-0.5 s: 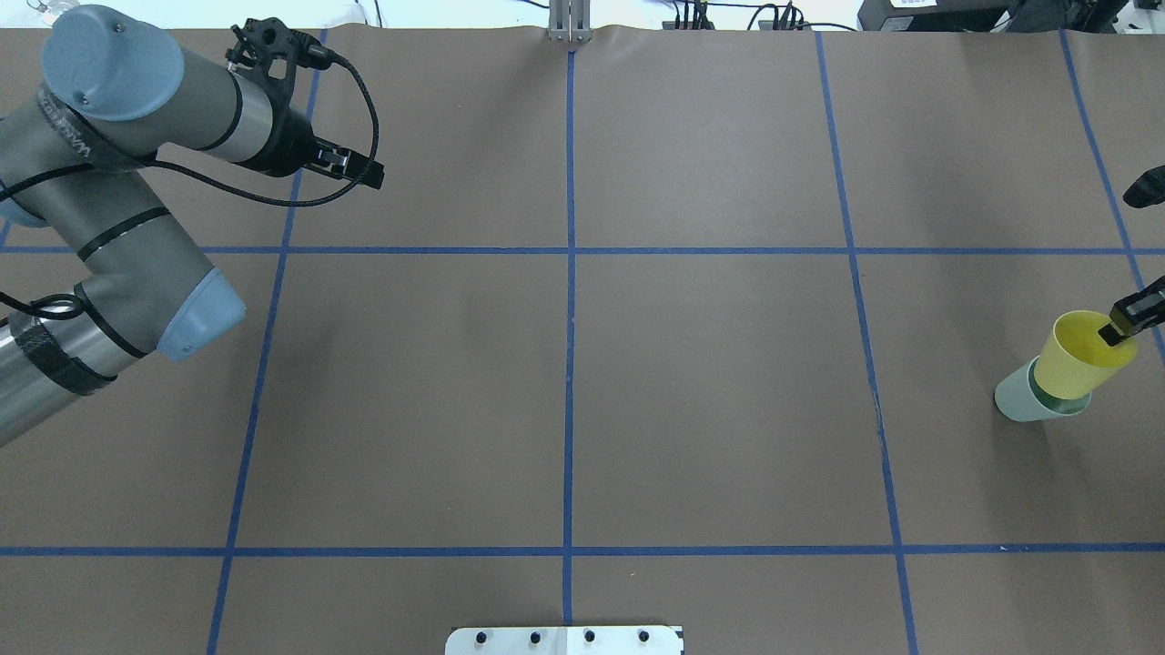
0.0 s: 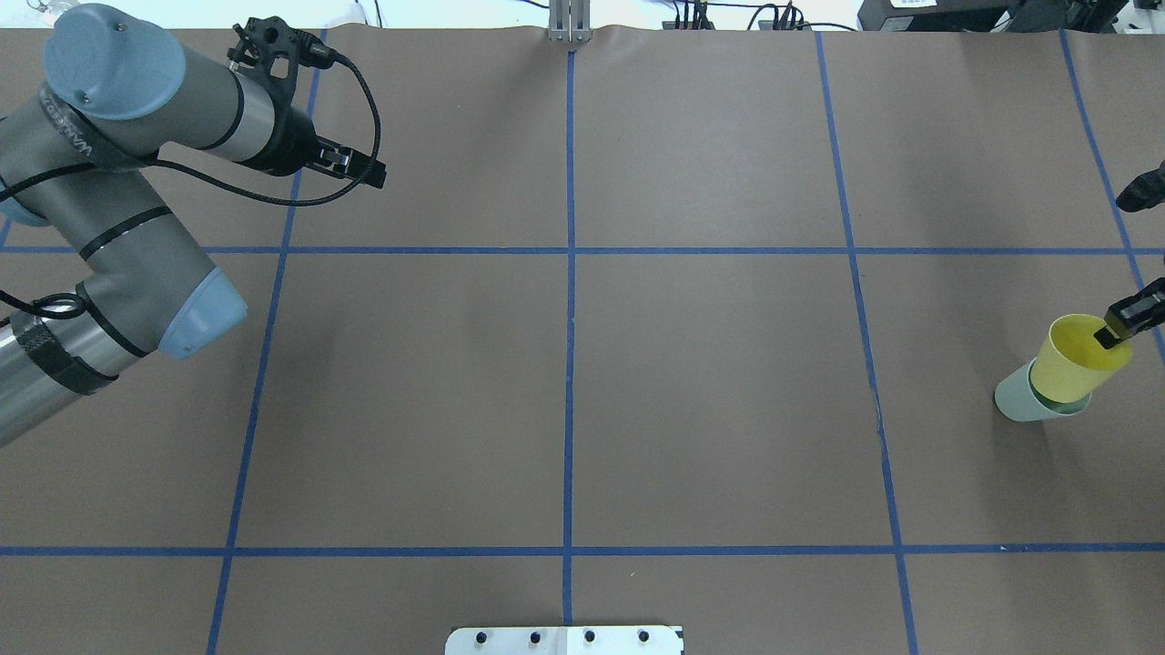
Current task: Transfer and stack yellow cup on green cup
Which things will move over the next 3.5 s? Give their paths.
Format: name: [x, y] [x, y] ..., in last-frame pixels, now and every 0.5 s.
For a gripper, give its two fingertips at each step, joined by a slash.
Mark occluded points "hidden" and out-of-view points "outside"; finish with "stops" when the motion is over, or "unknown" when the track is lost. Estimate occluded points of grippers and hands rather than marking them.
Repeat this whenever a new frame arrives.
yellow cup: [1079, 357] [1070, 367] [1060, 377] stops
robot's left gripper: [322, 161]/[383, 182] [324, 161]/[384, 181] [323, 161]/[384, 181] [285, 138]/[346, 158] [111, 53]/[178, 87] outside outside outside
robot's right gripper: [1102, 341]/[1105, 340] [1100, 340]/[1102, 339] [1085, 342]/[1113, 331] [1081, 333]/[1140, 309] [1141, 289]/outside outside outside outside

